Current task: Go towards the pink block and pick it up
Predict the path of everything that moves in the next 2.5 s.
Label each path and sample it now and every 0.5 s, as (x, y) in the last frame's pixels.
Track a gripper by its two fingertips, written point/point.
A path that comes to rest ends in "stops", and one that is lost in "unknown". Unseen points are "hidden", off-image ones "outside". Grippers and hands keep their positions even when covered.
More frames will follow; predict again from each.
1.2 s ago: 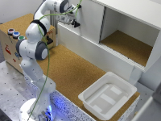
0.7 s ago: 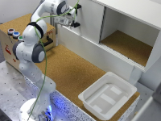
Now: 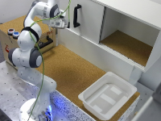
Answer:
gripper: (61, 28)/(51, 27) (52, 26)/(42, 26) (43, 24)/(34, 24) (40, 24)/(31, 24) (39, 25)/(29, 26) (38, 26)/(30, 27)

